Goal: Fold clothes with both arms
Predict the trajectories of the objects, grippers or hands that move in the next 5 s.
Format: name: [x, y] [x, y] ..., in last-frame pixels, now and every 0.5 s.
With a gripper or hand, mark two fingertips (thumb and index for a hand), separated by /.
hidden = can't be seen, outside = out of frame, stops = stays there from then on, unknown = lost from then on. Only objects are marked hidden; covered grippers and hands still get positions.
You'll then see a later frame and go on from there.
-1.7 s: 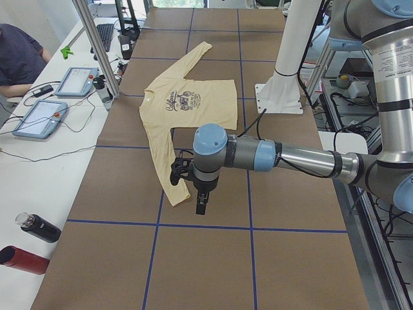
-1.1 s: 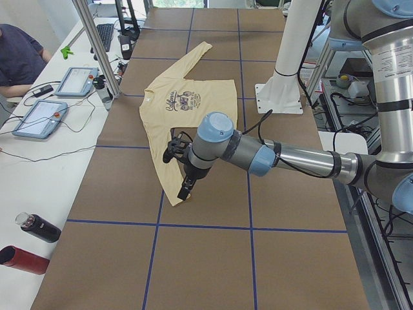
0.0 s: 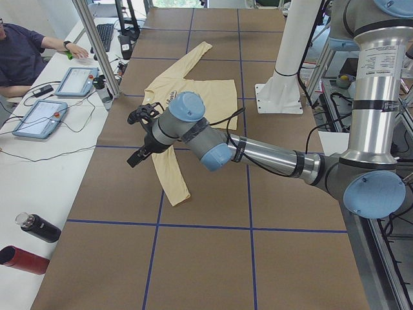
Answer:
human hand with wristwatch: [80, 57]/[87, 57] [73, 60]/[79, 61] [66, 62]/[72, 64] [58, 65]/[64, 68] [61, 63]/[67, 66] [65, 61]/[71, 63] [69, 59]/[75, 61] [66, 59]/[72, 62] [62, 61]/[67, 64] [58, 63]/[62, 66] [57, 63]/[61, 66]
robot's left gripper: [132, 165]/[150, 151] [133, 165]/[152, 152] [134, 166]/[153, 153] [135, 167]/[153, 154] [135, 168]/[153, 154] [135, 168]/[153, 154] [135, 168]/[153, 154] [135, 168]/[153, 154] [135, 169]/[153, 155] [132, 173]/[151, 160] [132, 174]/[151, 161]
robot's right gripper: [202, 4]/outside [204, 23]/[204, 18] [205, 37]/[205, 32] [204, 43]/[204, 39] [203, 45]/[203, 41] [204, 46]/[203, 43] [203, 44]/[203, 44] [201, 43]/[201, 43] [188, 47]/[188, 47] [172, 56]/[172, 56] [156, 75]/[157, 75]

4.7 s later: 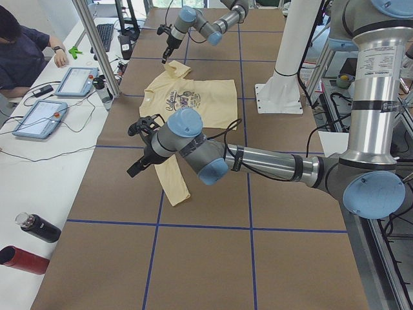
robot's left gripper: [132, 174]/[151, 160] [132, 174]/[151, 161] [132, 175]/[151, 161] [132, 175]/[151, 162] [132, 175]/[151, 161] [137, 167]/[155, 154] [155, 162]/[166, 146] [166, 174]/[174, 159] [166, 191]/[173, 177] [170, 202]/[176, 189] [176, 199]/[182, 187]
robot's right gripper: [166, 62]/[166, 62] [156, 81]/[156, 81] [159, 98]/[159, 97] [161, 103]/[163, 100] [157, 94]/[165, 86] [161, 70]/[167, 61] [182, 37]/[184, 28] [195, 18]/[193, 11] [200, 13]/[197, 7] stops

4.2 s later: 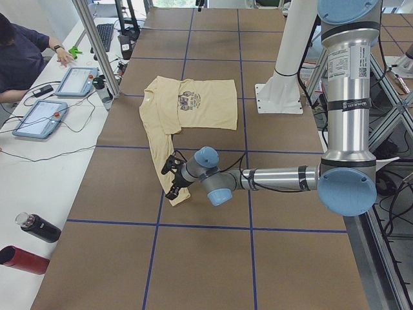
yellow long-sleeved shirt: [181, 113] [181, 113] [181, 113] [181, 113] [181, 113] [181, 113] [182, 112] [182, 110] [182, 108] [184, 105] [185, 104]
robot's left gripper: [168, 198]/[174, 185] [173, 201]/[178, 189] [180, 197]/[185, 186] [184, 199]/[187, 192] [184, 199]/[188, 192] [185, 194]/[186, 194] [182, 183]/[182, 183] [171, 148]/[171, 148] [161, 105]/[161, 105] [164, 75]/[164, 75] [171, 63]/[171, 63]

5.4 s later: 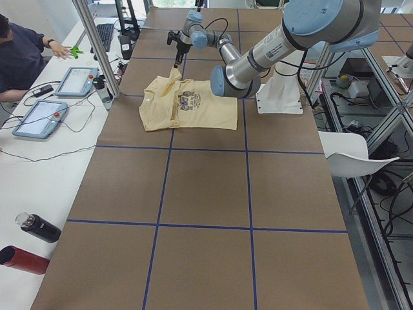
robot's left gripper: [175, 68]/[175, 68] [176, 66]/[176, 62] [179, 64]/[181, 54] [187, 77]/[192, 68] [196, 95]/[202, 85] [204, 117]/[210, 105] [218, 129]/[219, 117] [224, 128]/[225, 118] [228, 129]/[229, 121] [231, 129]/[232, 122] [233, 130]/[233, 123]
robot's right gripper: [199, 13]/[197, 7] [199, 13]/[197, 7] [197, 12]/[196, 7] [198, 17]/[197, 12] [208, 35]/[209, 30] [220, 51]/[221, 45] [223, 54]/[224, 49] stops

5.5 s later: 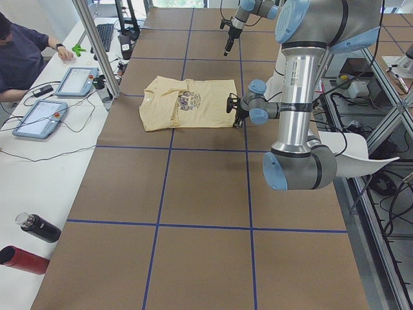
yellow long-sleeved shirt: [186, 104] [185, 104] [185, 103] [185, 103] [185, 103] [185, 103] [185, 103] [185, 103] [187, 103] [194, 101] [201, 100]
robot's left gripper: [234, 127]/[234, 125] [235, 123]/[235, 123] [235, 120]/[235, 120] [235, 120]/[235, 119] [235, 120]/[235, 119] [235, 119]/[235, 119] [235, 119]/[235, 119] [235, 119]/[235, 119] [235, 118]/[236, 117] [241, 107]/[241, 107] [249, 92]/[249, 92]
robot's right gripper: [225, 56]/[226, 50] [227, 60]/[228, 53] [231, 75]/[232, 69] [234, 80]/[234, 75] [234, 82]/[234, 79] [233, 82]/[234, 79] [233, 82]/[233, 80] [232, 81]/[232, 80] [232, 81]/[232, 81] [230, 74]/[230, 74] [245, 56]/[245, 56]

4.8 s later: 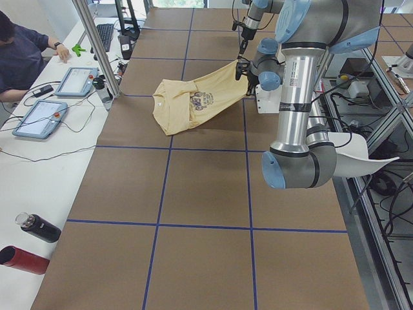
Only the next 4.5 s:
yellow long-sleeved shirt: [197, 100] [207, 99] [213, 98] [209, 99] [204, 100] stops
human hand with wristwatch: [60, 58]/[65, 62] [60, 59]/[65, 63] [60, 60]/[66, 64] [60, 61]/[67, 65] [61, 63]/[69, 66] [60, 59]/[67, 62] [58, 54]/[64, 57] [56, 49]/[60, 52] [42, 40]/[45, 39] [23, 28]/[22, 22]
robot's left gripper: [246, 98]/[246, 97] [253, 86]/[253, 85] [249, 87]/[249, 87] [227, 91]/[227, 90] [208, 88]/[208, 88] [193, 98]/[193, 97] [184, 115]/[184, 114] [181, 116]/[181, 114] [185, 113]/[189, 102] [201, 120]/[204, 107]
robot's right gripper: [236, 63]/[236, 63] [256, 44]/[256, 44] [248, 47]/[248, 47] [226, 53]/[226, 53] [207, 54]/[207, 54] [192, 60]/[192, 60] [185, 69]/[185, 69] [183, 72]/[184, 70] [182, 66]/[186, 60] [185, 62]/[188, 56]

